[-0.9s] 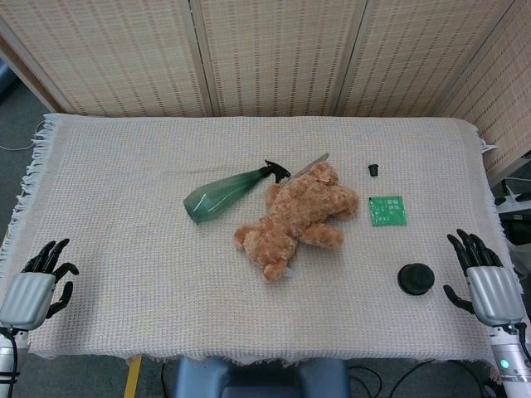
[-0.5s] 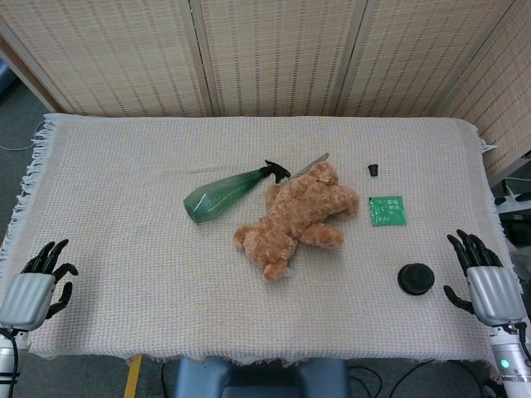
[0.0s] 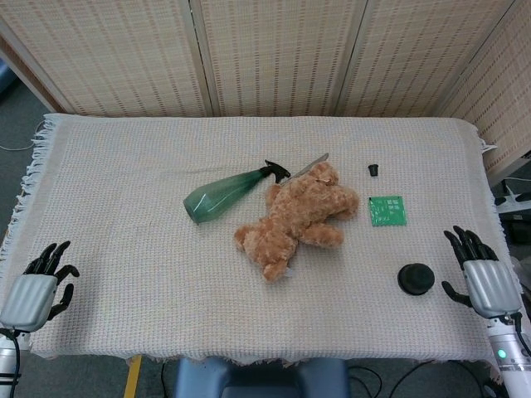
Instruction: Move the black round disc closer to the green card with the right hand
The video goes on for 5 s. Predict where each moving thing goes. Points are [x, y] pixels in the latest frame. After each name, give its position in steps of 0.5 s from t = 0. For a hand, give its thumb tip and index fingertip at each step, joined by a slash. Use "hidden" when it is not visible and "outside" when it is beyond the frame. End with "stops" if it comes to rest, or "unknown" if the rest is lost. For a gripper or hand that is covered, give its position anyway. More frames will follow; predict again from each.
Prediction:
black round dice cup lid: [417, 279] [417, 279] [417, 279] [417, 279] [418, 278] [424, 273] [415, 255] [441, 242] [451, 250] [431, 257] [417, 262]
black round dice tray: [414, 279] [414, 279] [414, 279] [414, 279] [416, 279] [422, 274] [412, 255] [438, 243] [449, 251] [428, 258] [415, 262]
right robot hand: [443, 283]/[445, 231] [429, 289]/[418, 233] [422, 296]/[412, 242] [411, 297]/[400, 247] [409, 296]/[401, 251] [414, 290]/[410, 253] [402, 271]/[401, 238] [426, 256]/[427, 222] [437, 267]/[439, 232] [418, 274]/[417, 240] [405, 279]/[402, 246]

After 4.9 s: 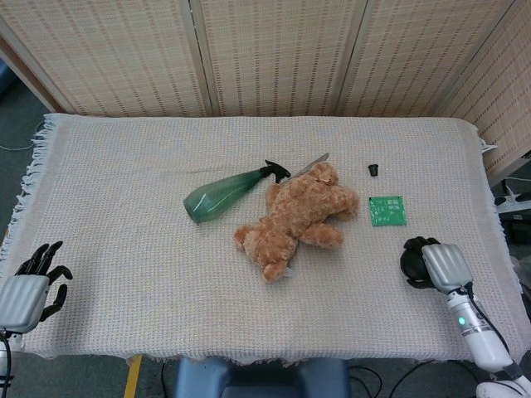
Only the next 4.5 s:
black round dice cup lid: [420, 263] [405, 257] [394, 256] [394, 258] [391, 257] [390, 257] [389, 256] [407, 270] [426, 286] [430, 291]
black round dice tray: [417, 264] [404, 257] [393, 257] [393, 258] [389, 258] [388, 258] [386, 257] [384, 257] stops
right robot hand: [407, 280]/[405, 247] [395, 273]/[392, 242] [385, 273]/[381, 242] [387, 275]/[381, 245] [391, 274]/[382, 230] [391, 274]/[382, 237] [389, 272]/[382, 240] [405, 286]/[399, 254] [423, 301]/[415, 265] [428, 307]/[412, 254]

